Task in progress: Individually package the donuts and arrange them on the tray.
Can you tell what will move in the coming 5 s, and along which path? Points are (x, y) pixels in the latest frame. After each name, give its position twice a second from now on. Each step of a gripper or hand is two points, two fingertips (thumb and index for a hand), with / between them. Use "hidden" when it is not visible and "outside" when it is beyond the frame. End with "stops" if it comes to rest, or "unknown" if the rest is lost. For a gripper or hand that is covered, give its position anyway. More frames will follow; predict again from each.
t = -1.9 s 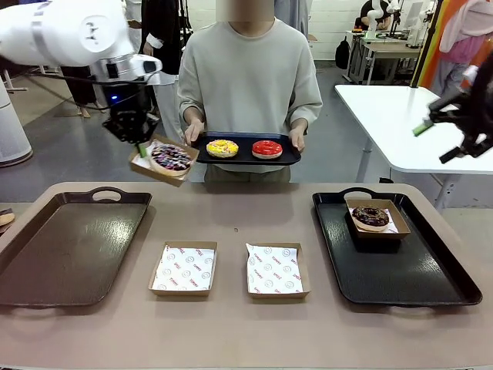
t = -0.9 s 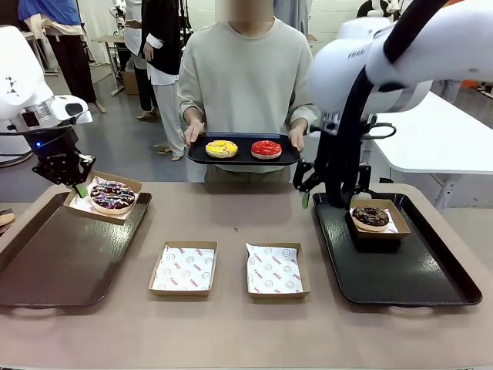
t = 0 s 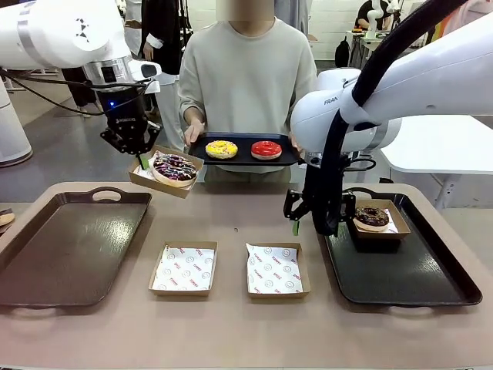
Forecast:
chocolate donut with colorful sprinkles: (174, 170) (168, 172) (162, 175) (138, 185) (109, 201) (95, 211) (95, 213) (102, 212) (109, 211) (121, 208) (123, 207)
paper-lined cardboard box: (166, 171) (160, 174) (154, 177) (130, 187) (100, 203) (87, 213) (87, 214) (94, 213) (102, 213) (114, 209) (116, 208)
robot's left gripper: (143, 168)/(142, 168) (131, 173)/(131, 173) (132, 173)/(132, 173) (118, 178)/(117, 178) (79, 200)/(79, 200) (65, 213)/(64, 214) (69, 213)/(68, 213) (69, 213)/(69, 213) (82, 211)/(82, 211) (96, 207)/(95, 207) (96, 206)/(95, 206)
robot's right gripper: (333, 235)/(296, 233) (334, 234)/(296, 232) (334, 234)/(296, 232) (327, 239)/(290, 239) (317, 256)/(280, 256) (316, 268)/(278, 268) (316, 268)/(278, 268) (316, 268)/(279, 267) (318, 268)/(280, 266) stops

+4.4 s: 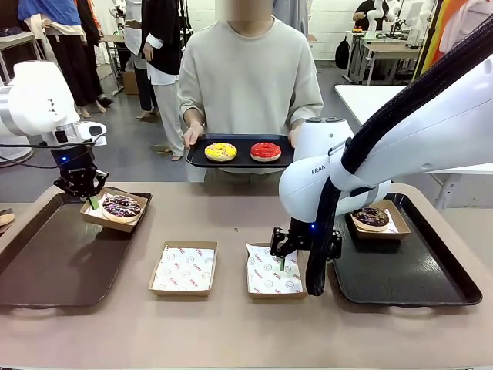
paper-lined cardboard box: (277, 271) (277, 271) (277, 271) (277, 271) (277, 271) (278, 270) (278, 270) (278, 270) (278, 270) (277, 254) (277, 219)
robot's left gripper: (95, 208)/(94, 208) (97, 206)/(96, 206) (94, 206)/(94, 206) (101, 205)/(94, 206) (108, 205)/(90, 205) (108, 202)/(79, 202) (108, 201)/(74, 202) (106, 201)/(72, 202) (103, 198)/(68, 199) (81, 181)/(47, 189) (68, 170)/(53, 193)
robot's right gripper: (320, 270)/(282, 268) (321, 270)/(283, 267) (321, 269)/(283, 266) (315, 271)/(288, 269) (310, 272)/(293, 271) (302, 273)/(300, 273) (301, 273)/(300, 273) (301, 273)/(300, 272) (301, 272)/(301, 272) (303, 252)/(303, 252) (305, 213)/(305, 213)

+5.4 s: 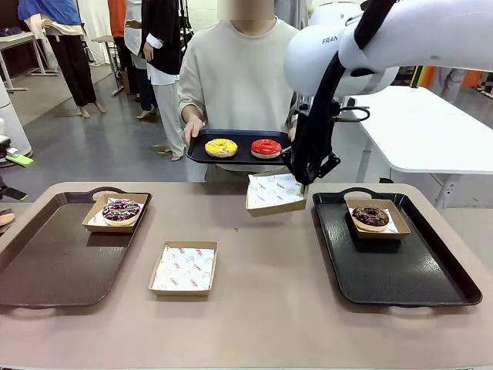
red glazed donut: (266, 149) (263, 149) (262, 150) (262, 156) (266, 167) (270, 179) (270, 180) (270, 180) (271, 180) (307, 180) (345, 194)
paper-lined cardboard box: (277, 192) (273, 180) (272, 180) (271, 180) (271, 180) (271, 181) (271, 182) (271, 182) (272, 181) (311, 181) (351, 195)
yellow sprinkled donut: (221, 148) (219, 149) (217, 150) (217, 152) (220, 153) (222, 154) (220, 157) (215, 159) (211, 158) (213, 156) (219, 153)
small black serving tray: (243, 147) (241, 147) (240, 149) (240, 150) (242, 151) (244, 152) (243, 155) (237, 157) (234, 157) (236, 155) (242, 152)
hand on the left: (193, 136)/(188, 145) (206, 131)/(223, 116) (234, 144)/(253, 137) (253, 155)/(273, 154) (258, 164)/(277, 163) (254, 154)/(274, 151) (208, 147)/(215, 154) (182, 150)/(179, 159) (182, 149)/(178, 153) (185, 147)/(180, 152) (191, 145)/(187, 149)
hand on the right: (293, 143)/(298, 149) (291, 143)/(297, 149) outside outside outside outside outside (285, 151)/(291, 156) (285, 151)/(291, 156) (287, 150)/(293, 156) (293, 148)/(299, 154)
robot's left gripper: (30, 167)/(26, 198) outside outside outside outside outside outside outside outside (8, 149)/outside (66, 139)/(36, 167)
robot's right gripper: (303, 191)/(302, 191) (299, 181)/(299, 181) (294, 180)/(293, 180) (296, 180)/(295, 180) (295, 180)/(294, 180) (295, 180)/(294, 180) (295, 180)/(294, 180) (295, 180)/(294, 180) (295, 180)/(294, 180) (329, 169)/(328, 169) (398, 195)/(397, 195)

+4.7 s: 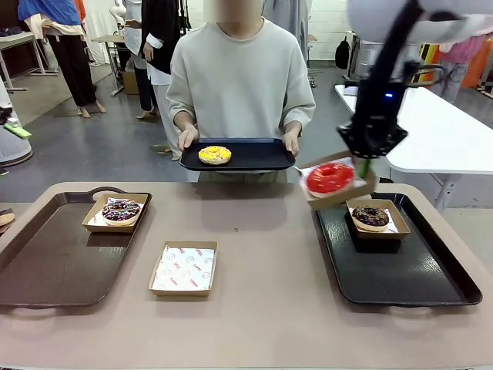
red glazed donut: (330, 180) (354, 204) (378, 229) (387, 241) (386, 244) (386, 244) (386, 244) (385, 244) (383, 250) (381, 257) (378, 262)
paper-lined cardboard box: (337, 180) (360, 204) (384, 229) (393, 240) (392, 242) (392, 242) (392, 242) (392, 243) (389, 248) (387, 256) (384, 261)
yellow sprinkled donut: (215, 155) (222, 152) (230, 149) (230, 147) (226, 148) stops
small black serving tray: (237, 154) (245, 151) (252, 148) (252, 147) (249, 148) stops
hand on the left: (186, 146)/(182, 151) (194, 143)/(190, 148) (202, 140)/(198, 145) (201, 139)/(197, 144) (198, 140)/(193, 145) stops
hand on the right: (289, 150)/(295, 156) (296, 147)/(301, 153) (302, 144)/(308, 150) (302, 143)/(307, 148) (299, 143)/(304, 148) stops
robot's left gripper: (28, 140)/(7, 174) (90, 144)/(57, 168) (142, 182)/(103, 195) (165, 217)/(126, 224) (178, 243)/(140, 244) (173, 257)/(136, 258) (172, 257)/(135, 257) (172, 257)/(135, 257) (175, 254)/(138, 254) (181, 255)/(145, 255) (182, 257)/(146, 256)
robot's right gripper: (363, 175)/(362, 175) (409, 208)/(408, 208) (418, 231)/(417, 231) (416, 241)/(416, 241) (416, 241)/(415, 241) (416, 241)/(415, 241) (416, 241)/(415, 241) (415, 242)/(415, 242) (412, 246)/(411, 245) (409, 255)/(409, 255) (405, 260)/(405, 260)

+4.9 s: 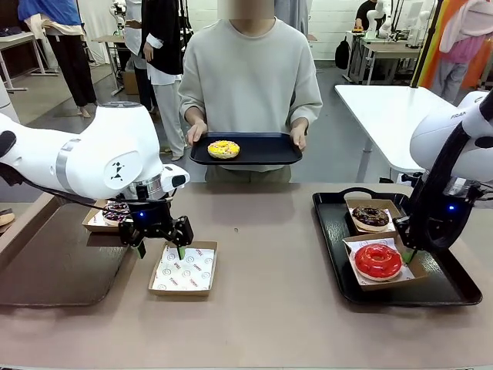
red glazed donut: (378, 262) (375, 263) (374, 263) (369, 263) (363, 263) stops
paper-lined cardboard box: (384, 261) (382, 262) (381, 263) (375, 262) (370, 263) stops
yellow sprinkled donut: (223, 150) (223, 150) (222, 150) (222, 150) (222, 150) (221, 149) (221, 148) (220, 146) (220, 146) (222, 140) (219, 156)
paper-lined cardboard box: (184, 269) (184, 269) (184, 269) (184, 269) (185, 269) (191, 252) (199, 224) (206, 196) (208, 182) (209, 174) (209, 175)
hand on the left: (195, 141)/(191, 146) (194, 142)/(190, 146) (194, 142)/(190, 146) (194, 142)/(190, 146) (194, 142)/(190, 146) (195, 140)/(194, 142) (196, 138)/(200, 135) (197, 135)/(205, 127) (207, 140)/(219, 135) (218, 139)/(233, 136) (228, 153)/(232, 157)
robot's left gripper: (182, 257)/(146, 256) (182, 258)/(146, 257) (171, 263)/(155, 263) (166, 263)/(162, 263) (166, 261)/(163, 261) (165, 260)/(165, 260) (163, 240)/(163, 240) (180, 188)/(180, 188) (190, 169)/(190, 169) stops
robot's right gripper: (406, 260)/(406, 260) (403, 261)/(403, 261) (409, 263)/(394, 259) (414, 262)/(388, 256) (419, 261)/(383, 252) (423, 261)/(386, 251) (440, 234)/(411, 216) outside outside outside outside

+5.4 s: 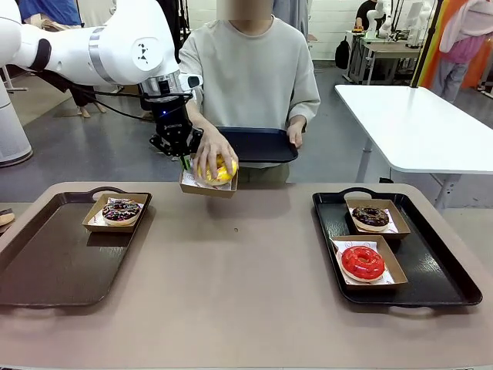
yellow sprinkled donut: (217, 170) (216, 173) (215, 177) (199, 176) (150, 192) (99, 232) (78, 254) (79, 257) (78, 259) (77, 265) (78, 265)
paper-lined cardboard box: (210, 176) (210, 177) (210, 178) (192, 176) (140, 192) (88, 232) (67, 253) (68, 256) (67, 258) (66, 265) (68, 265)
small black serving tray: (242, 145) (240, 147) (238, 148) (236, 149) (238, 149) (257, 145) (293, 136) (319, 125) (339, 119) (364, 121) (381, 122)
hand on the left: (236, 164)/(230, 174) (215, 155)/(211, 163) (195, 146)/(191, 151) (186, 142)/(182, 147) (186, 142)/(181, 148) (206, 142)/(203, 149) (250, 139)/(251, 146) (292, 133)/(290, 138) (331, 130)/(324, 133) (368, 133)/(360, 138) (393, 136)/(384, 141)
hand on the right: (293, 143)/(298, 147) (291, 144)/(296, 149) (289, 146)/(294, 151) (287, 147)/(293, 152) (289, 146)/(295, 151) (299, 137)/(307, 142) (318, 122)/(329, 125) (329, 111)/(340, 112) (333, 105)/(345, 105) (342, 107)/(354, 107) (350, 108)/(363, 108)
robot's left gripper: (187, 168)/(187, 168) (187, 168)/(187, 168) (187, 168)/(187, 168) (178, 165)/(178, 165) (109, 184)/(109, 184) (57, 224)/(57, 224) (43, 243)/(43, 243) (44, 243)/(43, 243) (44, 246)/(44, 246) (45, 252)/(45, 252) (62, 247)/(32, 250)

